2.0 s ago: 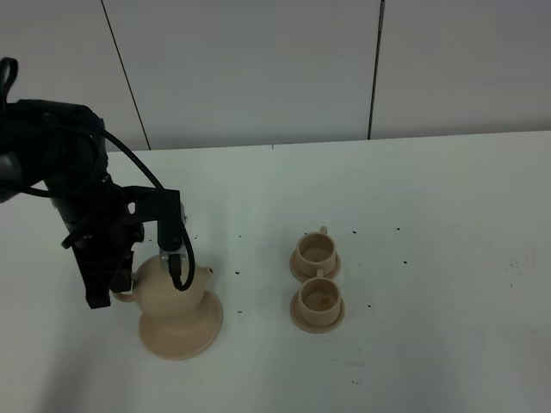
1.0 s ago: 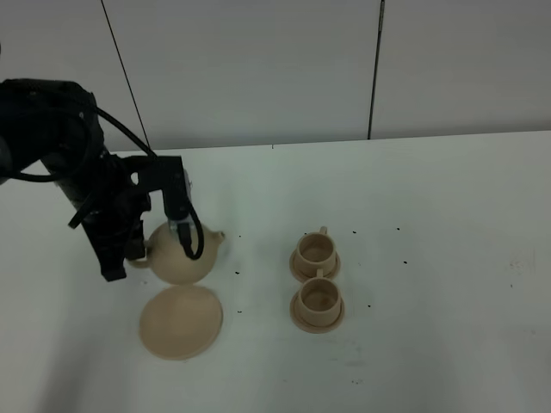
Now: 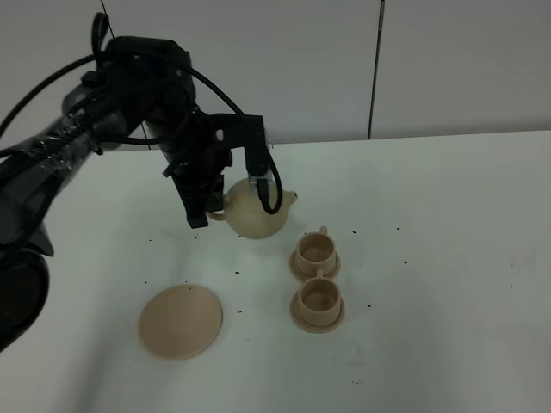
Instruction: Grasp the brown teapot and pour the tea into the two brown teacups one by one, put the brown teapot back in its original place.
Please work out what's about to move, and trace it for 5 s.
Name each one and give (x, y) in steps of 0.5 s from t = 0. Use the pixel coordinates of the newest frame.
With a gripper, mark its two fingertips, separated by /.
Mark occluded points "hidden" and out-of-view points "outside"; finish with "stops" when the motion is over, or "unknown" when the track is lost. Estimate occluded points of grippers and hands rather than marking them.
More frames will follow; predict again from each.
brown teapot: (256, 208) (273, 207) (285, 204) (283, 197) (279, 197) (276, 201) stops
black robot gripper: (214, 213)/(217, 206) (233, 210)/(235, 204) (245, 205)/(247, 199) (245, 198)/(246, 192) (242, 195)/(244, 189) (241, 194)/(244, 188) (240, 191)/(243, 185) (243, 189)/(245, 183) (246, 189)/(248, 183) stops

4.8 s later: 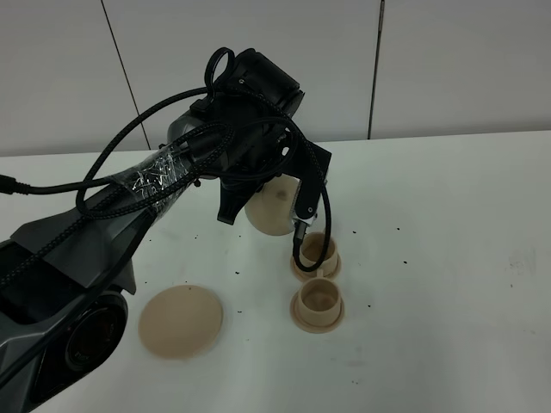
black robot gripper: (249, 187)/(251, 181) (247, 185)/(249, 179) (249, 184)/(251, 178) (253, 185)/(255, 179) (250, 184)/(253, 178) (247, 178)/(250, 172) (250, 176)/(252, 170) (251, 179)/(254, 173) (252, 179)/(254, 173) (256, 176)/(258, 170) (259, 176)/(262, 169)

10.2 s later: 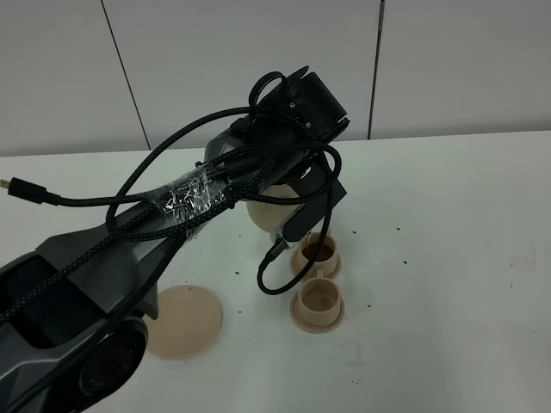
black robot gripper: (262, 171)/(264, 165) (262, 172)/(264, 166) (263, 172)/(265, 166) (263, 173)/(266, 167) (263, 174)/(266, 168) (263, 174)/(266, 168) (263, 174)/(266, 168) (263, 177)/(266, 171) (263, 180)/(266, 174) (261, 184)/(264, 178) (258, 188)/(261, 182)

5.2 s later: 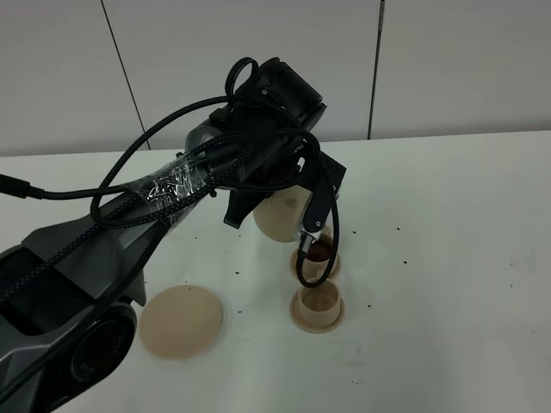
brown teapot: (285, 210) (284, 201) (283, 193) (283, 191) (301, 185) (278, 209) (257, 246) (255, 253) (258, 250) (267, 251) (273, 249)
black robot gripper: (257, 189)/(260, 183) (251, 191)/(253, 185) (245, 193)/(247, 187) (244, 194)/(245, 188) (260, 186)/(262, 180) (234, 209)/(237, 202) (213, 242)/(217, 235) (215, 242)/(218, 235) (221, 235)/(224, 228) (233, 231)/(236, 224) (242, 225)/(246, 218)

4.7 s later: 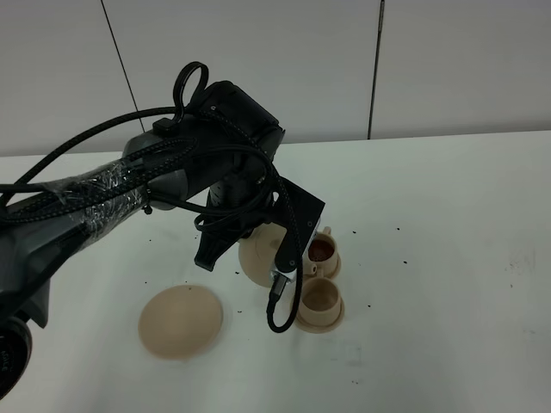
brown teapot: (273, 252) (274, 246) (277, 245) (280, 244) (281, 239) (285, 238) (286, 239) (283, 236) (286, 232) (289, 232) (295, 242)
black robot gripper: (240, 230)/(244, 223) (244, 221)/(247, 214) (247, 219)/(250, 212) (250, 217)/(254, 210) (255, 209)/(259, 202) (262, 207)/(265, 200) (264, 206)/(268, 199) (263, 202)/(267, 195) (268, 197)/(271, 190) (273, 196)/(276, 190) (279, 205)/(283, 198)

